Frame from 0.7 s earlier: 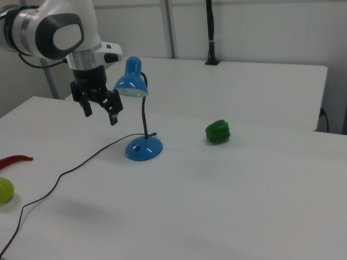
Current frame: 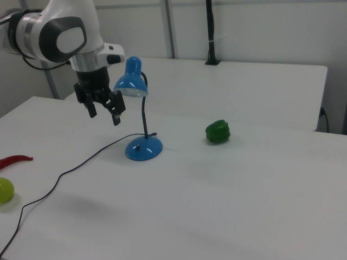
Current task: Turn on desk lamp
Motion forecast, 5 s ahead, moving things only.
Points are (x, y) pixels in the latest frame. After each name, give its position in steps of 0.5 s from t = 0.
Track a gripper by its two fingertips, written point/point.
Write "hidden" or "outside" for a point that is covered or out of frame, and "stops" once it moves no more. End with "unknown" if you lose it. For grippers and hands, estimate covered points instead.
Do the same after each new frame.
gripper: (125, 124)/(104, 118) (119, 121)/(118, 121) (121, 123)/(121, 123) (129, 129)/(128, 129) (134, 136)/(134, 136) (141, 138)/(141, 138) (145, 139)/(145, 139) (146, 146)/(146, 146) stops

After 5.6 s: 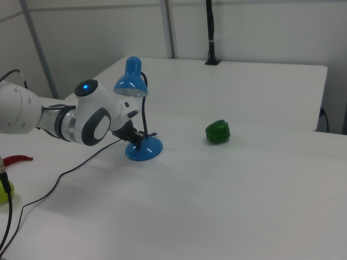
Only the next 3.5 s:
gripper: (147, 146)/(147, 146) (147, 146)/(147, 146) (146, 146)/(146, 146) (132, 149)/(131, 149) (126, 150)/(110, 146) (114, 138)/(91, 131) (104, 121)/(83, 112) (103, 113)/(80, 106)

